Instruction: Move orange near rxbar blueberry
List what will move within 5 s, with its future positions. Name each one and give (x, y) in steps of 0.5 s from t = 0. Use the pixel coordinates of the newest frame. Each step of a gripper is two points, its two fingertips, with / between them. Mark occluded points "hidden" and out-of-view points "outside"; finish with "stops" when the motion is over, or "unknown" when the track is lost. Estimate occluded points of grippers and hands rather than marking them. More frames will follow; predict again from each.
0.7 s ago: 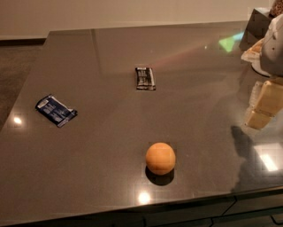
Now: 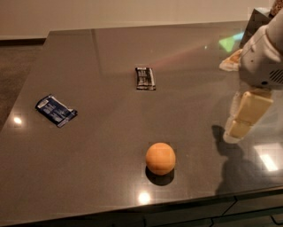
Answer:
orange: (161, 158) (161, 158) (161, 158) (161, 158) (159, 156) (156, 151) (150, 146) (133, 128) (115, 109) (98, 103) (86, 106)
robot gripper: (220, 67)/(228, 139) (185, 88)/(201, 162) (160, 106)/(179, 179) (151, 114)/(173, 187) (148, 127)/(163, 179) (145, 136)/(154, 167) (140, 130)/(148, 163) (125, 112)/(130, 144) (108, 94)/(110, 125) (93, 89)/(94, 117) (82, 93)/(81, 120)

